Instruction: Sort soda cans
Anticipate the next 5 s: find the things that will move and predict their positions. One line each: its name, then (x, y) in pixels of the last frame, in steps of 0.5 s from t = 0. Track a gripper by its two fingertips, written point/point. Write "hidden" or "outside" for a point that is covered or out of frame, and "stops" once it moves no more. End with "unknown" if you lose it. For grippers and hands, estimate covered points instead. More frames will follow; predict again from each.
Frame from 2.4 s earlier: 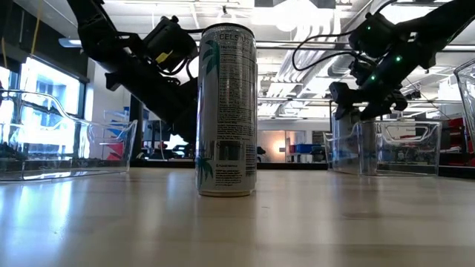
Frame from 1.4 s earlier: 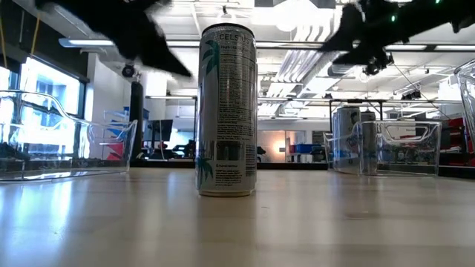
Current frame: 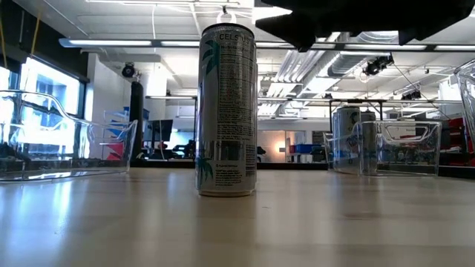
robot's right gripper: outside/(255, 23) outside/(255, 14) outside/(256, 13) outside/(258, 6) outside/(258, 5) outside/(258, 5) outside/(258, 3) outside/(258, 3) outside/(258, 2) outside/(258, 3) outside

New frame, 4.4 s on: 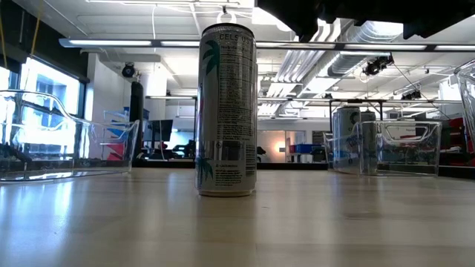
Celsius Arctic Vibe can: hidden hidden (218, 12) (203, 99) hidden (245, 129) (249, 132) (248, 133) (248, 133) (248, 133) hidden
robot's left gripper: outside outside outside (191, 90)/(198, 87) (222, 118)/(225, 117) (241, 116)/(240, 116) (241, 118)/(239, 117) (215, 109)/(209, 110) (218, 93)/(219, 98) (222, 120)/(221, 127) (219, 132)/(216, 133)
robot's right gripper: outside/(258, 2) outside outside (324, 7)/(328, 38) (309, 22)/(316, 51) (306, 35)/(315, 58) (296, 69)/(309, 83) (292, 83)/(304, 94) (271, 111)/(283, 119) (263, 103)/(275, 116) (247, 131)/(257, 135)

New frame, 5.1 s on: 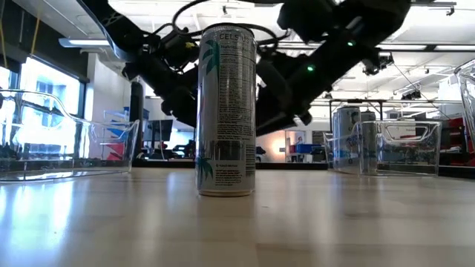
Celsius Arctic Vibe can: hidden hidden hidden hidden (244, 133) (245, 133) (249, 133) (253, 133) (258, 132) stops
robot's left gripper: (218, 133)/(216, 134) (220, 147)/(220, 147) (224, 141)/(224, 141) (231, 136)/(231, 136) (217, 147)/(217, 147) (234, 151)/(234, 151) (235, 154)/(235, 154) (239, 146)/(239, 146) (230, 160)/(230, 160) (242, 144)/(242, 144) (232, 157)/(232, 157)
robot's right gripper: (241, 131)/(249, 135) (257, 148)/(265, 148) (261, 120)/(268, 122) (260, 124)/(265, 125) (271, 122)/(276, 124) (259, 122)/(264, 124) (293, 129)/(300, 129) (269, 122)/(274, 125) (296, 137)/(302, 138) (276, 125)/(281, 128) (291, 134)/(296, 135)

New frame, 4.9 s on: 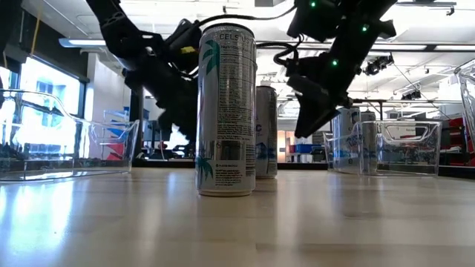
Celsius Arctic Vibe can: (260, 132) (265, 132) (267, 132) (265, 132) (263, 132) (261, 132) (327, 74) (380, 108) (381, 130) (375, 140) (376, 141)
robot's left gripper: (234, 157)/(234, 157) (246, 141)/(246, 141) (232, 163)/(232, 163) (241, 154)/(241, 154) (242, 154)/(242, 154) (242, 154)/(242, 154) (242, 154)/(242, 154) (242, 171)/(242, 171) (244, 178)/(244, 178) stops
robot's right gripper: (296, 136)/(302, 136) (274, 128)/(278, 131) (310, 141)/(314, 139) (308, 98)/(312, 99) (266, 100)/(272, 106) (256, 97)/(262, 103) (318, 32)/(329, 40) (370, 83)/(387, 82) (365, 112)/(382, 110) (362, 117)/(381, 116) (356, 81)/(377, 83)

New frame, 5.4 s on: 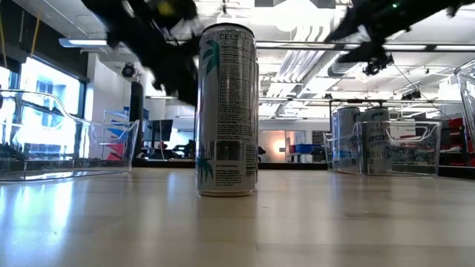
Celsius Peach Vibe can: (227, 111) (227, 111) (227, 111) (230, 110) (229, 111) (230, 112) (232, 113) (222, 110) (216, 108) (219, 105) (217, 100)
robot's left gripper: (217, 110)/(217, 110) outside (160, 68)/(147, 58) (199, 81)/(179, 65) (205, 71)/(187, 54) (207, 32)/(189, 6) (212, 77)/(202, 66) (195, 71)/(183, 63) (166, 70)/(142, 64) (200, 60)/(186, 44) (212, 63)/(203, 36)
robot's right gripper: (320, 40)/(331, 59) outside/(263, 15) (238, 11)/(234, 38) outside/(259, 7) (271, 1)/(258, 50) (249, 38)/(256, 71) (237, 75)/(243, 96) (236, 68)/(240, 91) (234, 62)/(237, 86) (228, 54)/(232, 78) (229, 46)/(229, 73)

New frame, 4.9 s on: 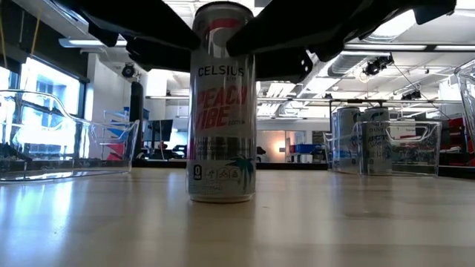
Celsius Peach Vibe can: (222, 103) (199, 88) (199, 96) (198, 101) (202, 103) (190, 101) (175, 98) (176, 96) stops
robot's left gripper: (208, 68)/(201, 47) (222, 41)/(217, 5) (184, 38)/(170, 5) (177, 44)/(166, 18) (171, 51)/(157, 15) (190, 53)/(183, 10) (202, 51)/(200, 9) (208, 52)/(209, 10) (204, 14)/outside (197, 26)/outside (199, 27)/outside
robot's right gripper: (229, 48)/(230, 74) (227, 40)/(227, 69) (219, 24)/(222, 59) (207, 36)/(213, 69) (228, 23)/(233, 56) (227, 58)/(231, 91) (219, 40)/(223, 79) (215, 27)/(219, 69) (241, 71)/(240, 102) (226, 77)/(231, 104) (218, 62)/(225, 93)

